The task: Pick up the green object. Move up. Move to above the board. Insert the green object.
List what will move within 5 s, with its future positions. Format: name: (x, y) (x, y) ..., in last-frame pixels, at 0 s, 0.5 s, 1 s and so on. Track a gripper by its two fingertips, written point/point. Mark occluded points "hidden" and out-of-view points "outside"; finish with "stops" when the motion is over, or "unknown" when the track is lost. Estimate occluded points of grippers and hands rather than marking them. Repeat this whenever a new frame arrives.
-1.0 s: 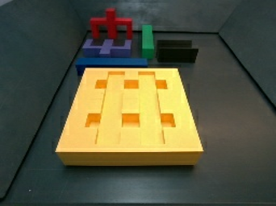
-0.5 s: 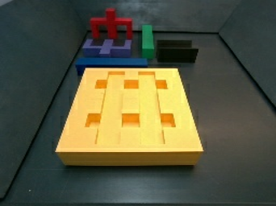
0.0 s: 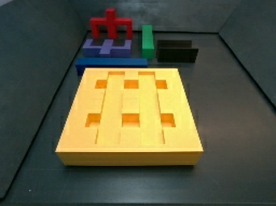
green rectangular bar: (147, 41) (147, 41) (147, 41) (147, 41) (147, 41) (147, 41) (147, 41) (147, 42) (148, 39) (151, 37) (152, 6)
robot gripper: outside (129, 14)/(155, 14) (133, 25)/(157, 26) (136, 34)/(161, 34) (136, 38)/(160, 38) (135, 39)/(159, 40) (141, 39)/(153, 39) (141, 39)/(153, 39) (142, 37)/(155, 37) (144, 34)/(157, 34) (145, 4)/(159, 4)

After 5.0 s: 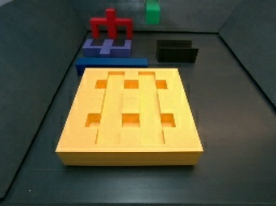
green rectangular bar: (152, 6) hidden hidden hidden hidden hidden (129, 30) (131, 54) (128, 76) (119, 89) (113, 96)
robot gripper: (145, 4)/(159, 4) outside outside outside outside outside (114, 24)/(147, 24) (117, 48)/(146, 48) (116, 71)/(142, 71) (108, 84)/(132, 84) (102, 90)/(125, 90)

